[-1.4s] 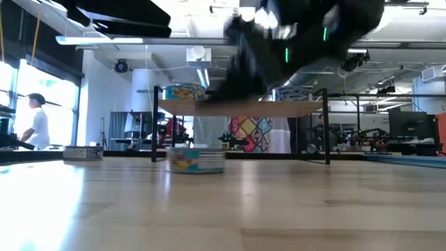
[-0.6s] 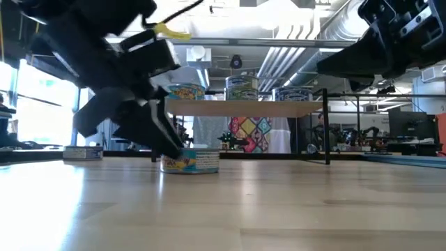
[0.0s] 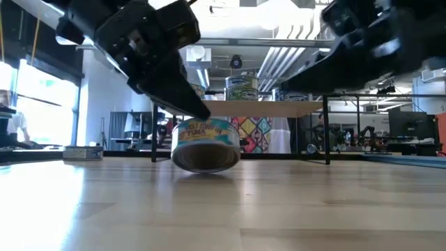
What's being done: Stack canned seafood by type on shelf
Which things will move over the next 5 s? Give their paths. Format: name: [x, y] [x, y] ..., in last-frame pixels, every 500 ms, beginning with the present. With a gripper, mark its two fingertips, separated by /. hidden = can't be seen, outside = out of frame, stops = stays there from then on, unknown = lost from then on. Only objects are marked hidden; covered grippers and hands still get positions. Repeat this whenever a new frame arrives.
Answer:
teal tuna can: [206, 145] [209, 143] [212, 140] [213, 139] [218, 126] [218, 107] [210, 89] [187, 73] [175, 57] [173, 75] [177, 78]
robot's left gripper: [208, 117]/[208, 117] [217, 108]/[217, 108] [216, 55]/[216, 56] [215, 93]/[208, 104] [215, 118]/[211, 124] [224, 61]/[222, 64] [234, 35]/[231, 36] [189, 57]/[187, 63] [178, 47]/[178, 55] [177, 67]/[176, 75] [182, 72]/[182, 83]
robot's right gripper: [289, 83]/[284, 86] [225, 153]/[213, 126] [223, 151]/[221, 143] [221, 143]/[220, 138] [222, 142]/[220, 136] [267, 87]/[261, 84] [265, 76]/[255, 72] [292, 128]/[281, 119] [293, 130]/[285, 124] stops

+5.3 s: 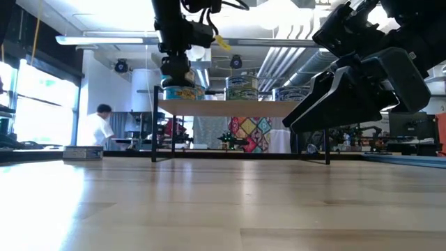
dark blue tuna can: [83, 153] [83, 153] [83, 153] [83, 153] [83, 153] [83, 153] [83, 153] [83, 153] [84, 154] [89, 156] [159, 163]
robot's left gripper: [182, 72]/[182, 84] [180, 76]/[180, 88] [178, 68]/[179, 81] [177, 53]/[180, 63] [115, 67]/[124, 70] [76, 128]/[81, 131] [87, 144]/[87, 144] [89, 135]/[89, 135] [87, 147]/[87, 147] [84, 155]/[84, 155] [197, 122]/[197, 122]
robot's right gripper: [293, 129]/[285, 124] [293, 129]/[285, 124] [292, 128]/[284, 123] [292, 127]/[284, 123] [291, 126]/[284, 123] [289, 124]/[282, 121] [289, 123]/[282, 120] [289, 123]/[282, 120] [289, 123]/[282, 120] [289, 123]/[282, 121] [285, 121]/[279, 119]

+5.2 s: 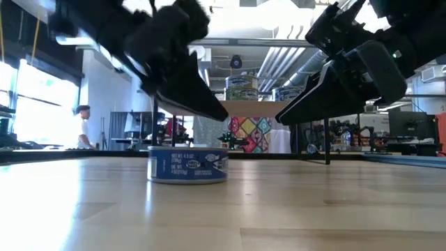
dark blue tuna can: [187, 165] [202, 165] [205, 164] [207, 164] [209, 164] [212, 150] [221, 136] [236, 128] [263, 99] [295, 47] [301, 75]
robot's left gripper: [226, 118]/[226, 118] [164, 143]/[164, 143] [194, 127]/[194, 127] [199, 135]/[195, 140] [206, 161]/[198, 173] [198, 142]/[198, 142] [223, 112]/[223, 112] [220, 93]/[220, 93] [187, 108]/[187, 110] [184, 127]/[184, 128] [181, 127]/[180, 129]
robot's right gripper: [282, 121]/[277, 120] [282, 136]/[275, 133] [290, 145]/[270, 134] [270, 115]/[259, 110] [272, 109]/[260, 107] [264, 96]/[247, 85] [273, 133]/[242, 99] [252, 129]/[241, 111] [287, 101]/[279, 94] [301, 38]/[302, 32] [304, 73]/[306, 67]

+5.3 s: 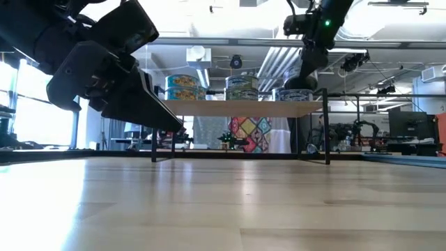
robot's left gripper: [181, 128]/[180, 129] [181, 128]/[180, 129] [181, 127]/[180, 128] [181, 126]/[181, 127] [199, 112]/[200, 112] [217, 96]/[218, 94] [218, 92]/[220, 90] [219, 89]/[221, 87] [208, 25]/[208, 22] [142, 55]/[142, 55] [129, 54]/[129, 54]
robot's right gripper: [302, 77]/[304, 70] [299, 77]/[301, 69] [296, 38]/[299, 33] [356, 52]/[352, 51] [365, 29]/[352, 42] [373, 29]/[370, 31] [370, 51]/[370, 51] [363, 54]/[363, 54] [363, 55]/[363, 55] [361, 66]/[361, 66] [368, 63]/[368, 63]

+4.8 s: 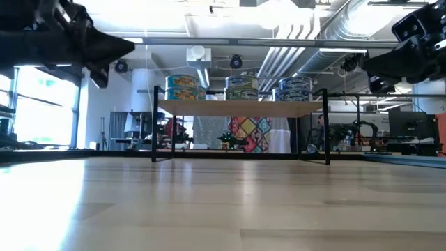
robot's left gripper: [136, 47]/[136, 47] [118, 55]/[118, 55] [102, 70]/[102, 70] [102, 69]/[102, 69] [98, 41]/[98, 41] [98, 44]/[98, 44] [99, 39]/[99, 39] [108, 44]/[108, 44] stops
robot's right gripper: [362, 66]/[362, 66] [365, 58]/[365, 58] [360, 57]/[360, 57] [361, 56]/[361, 56] [364, 54]/[364, 54] [363, 54]/[363, 54] [363, 55]/[363, 55] [352, 61]/[352, 61] stops

